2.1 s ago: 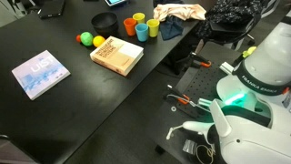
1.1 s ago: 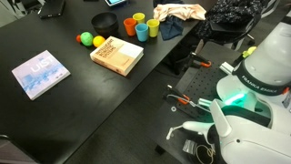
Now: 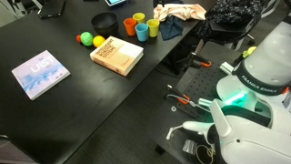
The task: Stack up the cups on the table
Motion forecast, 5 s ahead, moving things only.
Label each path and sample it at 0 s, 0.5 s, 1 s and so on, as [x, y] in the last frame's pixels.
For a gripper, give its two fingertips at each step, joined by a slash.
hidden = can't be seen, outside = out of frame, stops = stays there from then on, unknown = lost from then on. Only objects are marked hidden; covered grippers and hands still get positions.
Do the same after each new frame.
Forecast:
yellow-green cup: [153, 28] [153, 28] [153, 28] [153, 28] [153, 28] [154, 27] [155, 25] [154, 20] [150, 8] [142, 8] [138, 13]
gripper: outside/[164, 7] [173, 8]/[158, 15] [170, 15]/[156, 21] [169, 19]/[155, 23] [165, 24]/[156, 27] [162, 25]/[160, 26] [161, 22]/[161, 22] [161, 18]/[160, 19] [157, 6]/[157, 6] [148, 4]/[147, 4] [145, 10]/[144, 10]

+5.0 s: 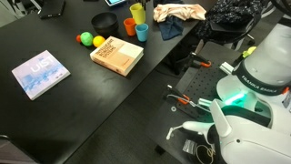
yellow-green cup: [138, 13] [140, 19] [141, 20] [140, 23] [143, 29] stops
gripper: [145, 10]/[144, 10] [146, 15]/[146, 15] [148, 15]/[147, 15] [146, 17]/[145, 17] [148, 18]/[143, 19] [153, 14]/[139, 17] [147, 12]/[132, 17] [132, 12]/[119, 18] [133, 18]/[123, 26] [132, 21]/[123, 29] [129, 26]/[125, 30]

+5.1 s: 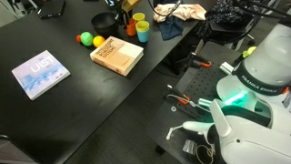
orange cup: [130, 27] [134, 27] [134, 22] [134, 12] [137, 10] [141, 12] [142, 15] [143, 18] [142, 22] [143, 27] [143, 27]
gripper: [129, 27]/[126, 29] [131, 28]/[131, 28] [131, 23]/[130, 24] [129, 12]/[128, 12] [134, 7]/[133, 7] [137, 13]/[136, 14] [138, 17]/[137, 17] [138, 20]/[138, 21] [138, 21]/[135, 24] [140, 14]/[130, 22] [141, 9]/[130, 18]

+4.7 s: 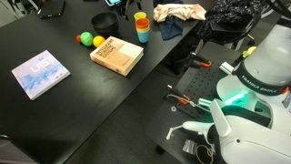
yellow-green cup: [140, 20] [140, 20] [140, 20] [140, 20] [140, 19] [141, 18] [145, 15] [145, 9] [141, 3] [140, 2] [141, 8]
gripper: [140, 10]/[129, 20] [141, 10]/[130, 19] [140, 13]/[130, 21] [140, 15]/[130, 23] [138, 18]/[133, 22] [137, 22]/[137, 22] [142, 20]/[142, 21] [141, 8]/[140, 9] outside outside [135, 8]/[134, 9]

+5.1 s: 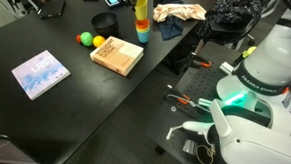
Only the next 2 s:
yellow-green cup: [141, 9] [142, 16] [142, 22] stops
gripper: [135, 10]/[135, 10] [137, 15]/[136, 15] [141, 14]/[135, 18] [147, 10]/[134, 20] [145, 3]/[131, 12]

